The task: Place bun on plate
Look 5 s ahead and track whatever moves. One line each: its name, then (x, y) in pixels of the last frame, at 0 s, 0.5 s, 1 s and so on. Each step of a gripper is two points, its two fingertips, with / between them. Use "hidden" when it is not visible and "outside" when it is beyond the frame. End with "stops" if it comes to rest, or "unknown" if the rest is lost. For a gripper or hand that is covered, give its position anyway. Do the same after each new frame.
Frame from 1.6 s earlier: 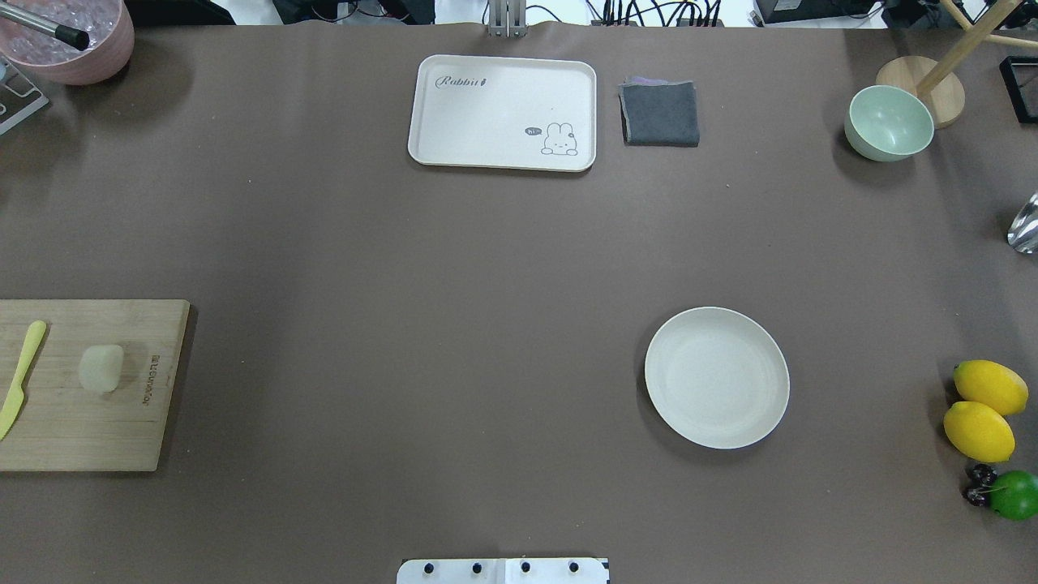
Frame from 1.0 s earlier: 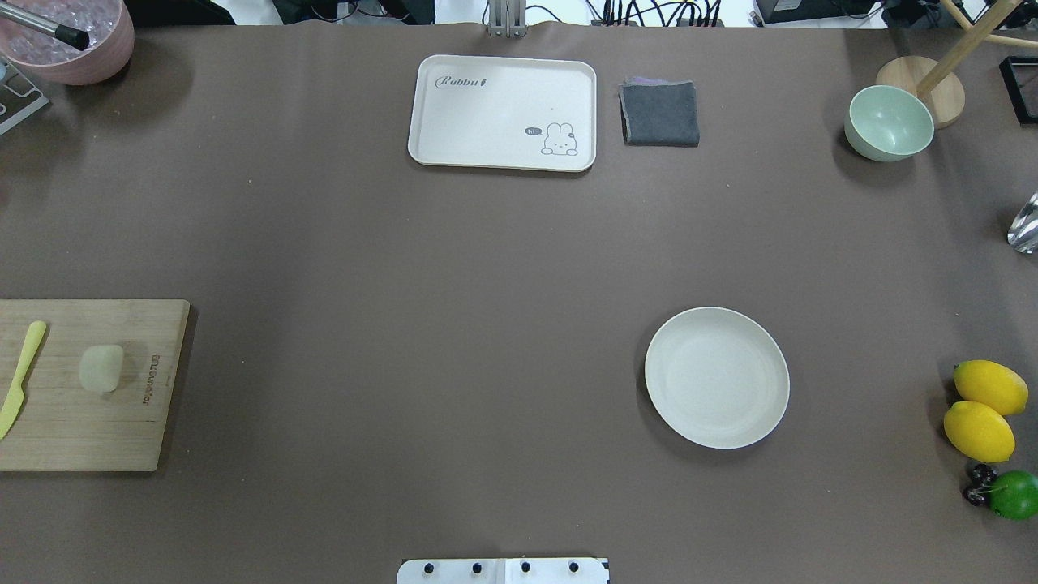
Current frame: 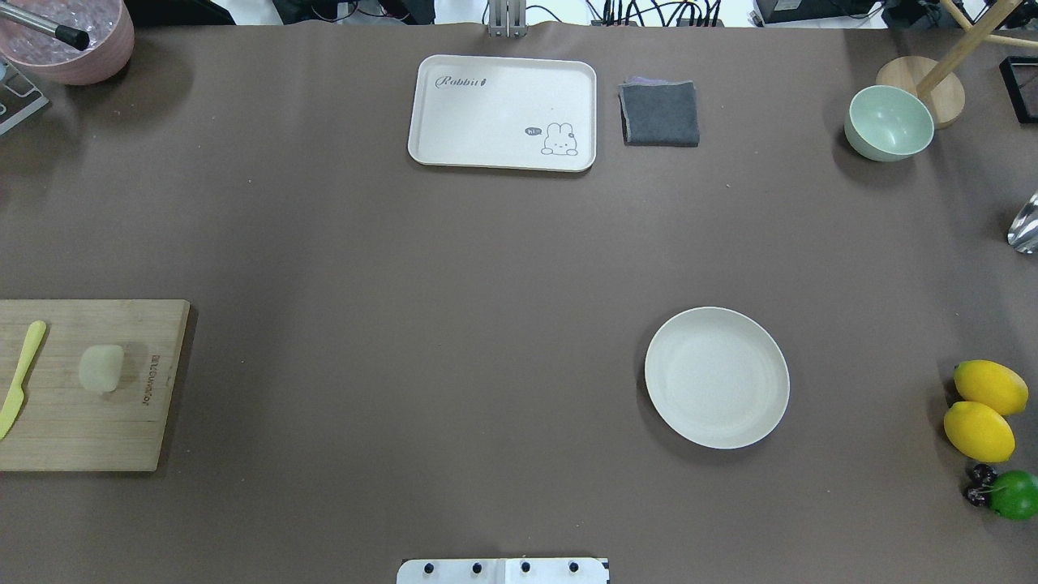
round white plate: (717, 376) (717, 376) (717, 376) (717, 376) (717, 376) (717, 376) (713, 376) (695, 376) (678, 376) (617, 360) (570, 339)
robot's left gripper: outside outside outside outside outside outside/(42, 206) (23, 221)/(87, 225) (60, 253)/(121, 253) (66, 301)/(126, 295) (64, 348)/(123, 340) (90, 366)/(141, 357)
robot's right gripper: outside outside outside outside (901, 273)/(951, 264) (800, 305)/(850, 301) (761, 351)/(803, 346) (762, 371)/(783, 369) (752, 368)/(754, 367) (684, 354)/(686, 354) (632, 337)/(634, 337)

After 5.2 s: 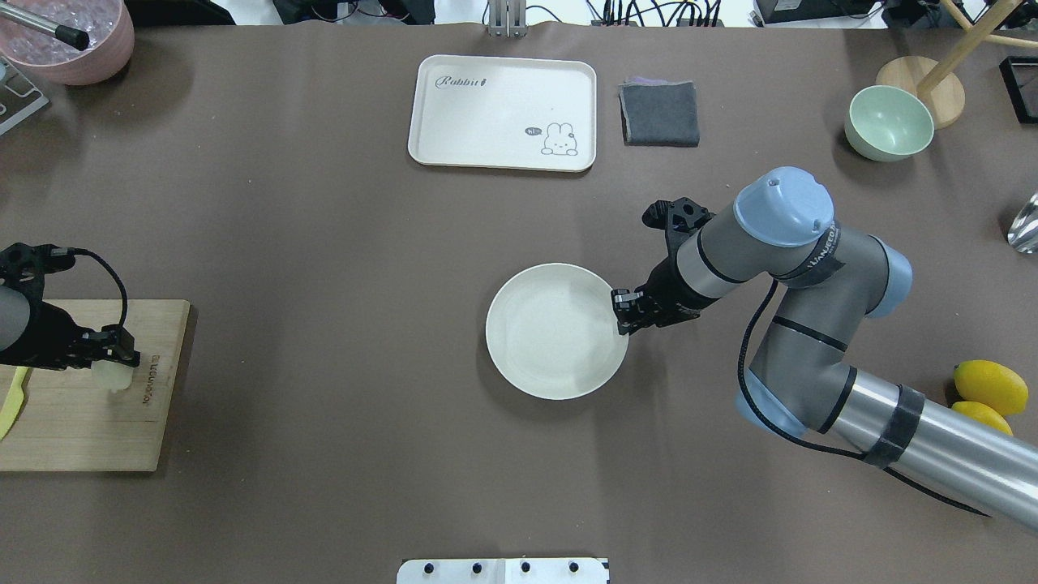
round white plate: (556, 331) (541, 326) (527, 321) stops
pale steamed bun: (112, 367) (192, 341) (272, 315) (394, 323) (467, 330) (513, 333) stops
robot's left gripper: (104, 364)/(139, 358) (130, 356)/(147, 354) (256, 312)/(270, 308) (387, 317)/(402, 311) (461, 329)/(478, 321) (501, 333)/(521, 323) (501, 334)/(533, 319) (441, 296)/(497, 277) (232, 196)/(296, 200) outside/(16, 180) outside
robot's right gripper: (622, 329)/(624, 329) (601, 316)/(604, 316) (591, 317)/(593, 317) (579, 315)/(599, 317) (630, 288)/(682, 294) (745, 285)/(795, 288) (830, 299)/(881, 298) (861, 281)/(910, 281) (925, 253)/(976, 248) (983, 225)/(1036, 215) (1022, 219)/outside

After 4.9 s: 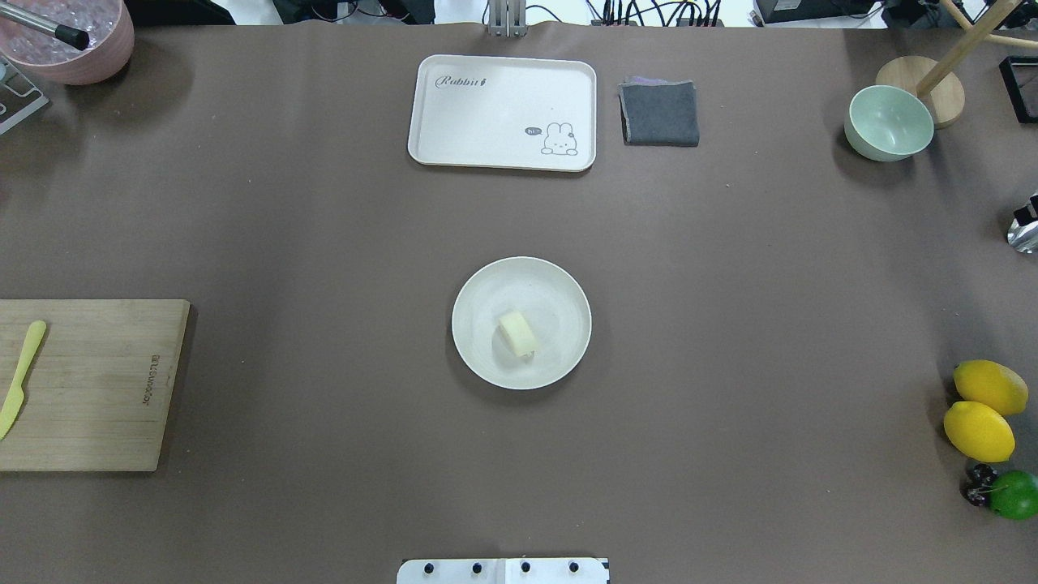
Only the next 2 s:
robot's right gripper: (1021, 219)/outside (1026, 223)/outside (1029, 229)/outside (1031, 234)/outside (1035, 241)/outside

